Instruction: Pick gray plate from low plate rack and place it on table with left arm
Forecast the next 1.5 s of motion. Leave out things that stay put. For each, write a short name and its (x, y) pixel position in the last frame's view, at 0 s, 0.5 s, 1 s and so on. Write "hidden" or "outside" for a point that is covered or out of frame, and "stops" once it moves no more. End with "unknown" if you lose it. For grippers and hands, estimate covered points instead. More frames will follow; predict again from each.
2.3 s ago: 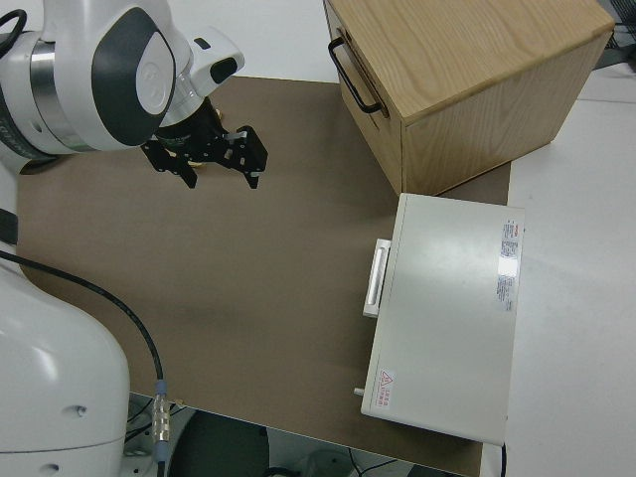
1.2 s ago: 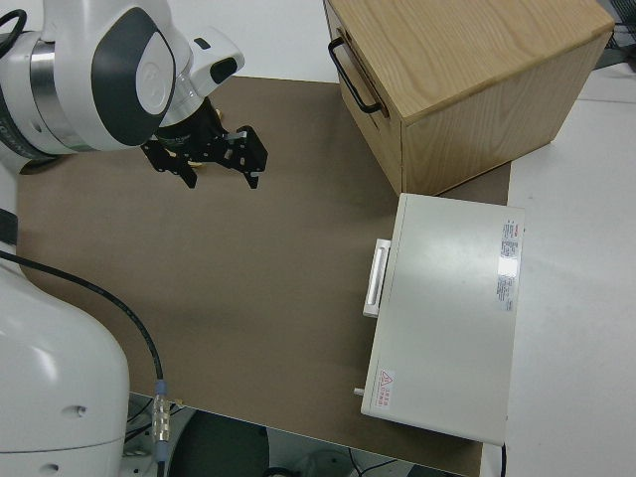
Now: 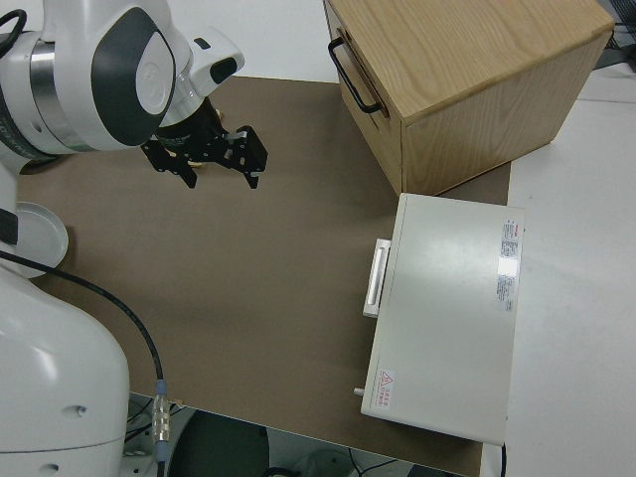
gray plate: (27, 241) (34, 245) (41, 250) (41, 250)

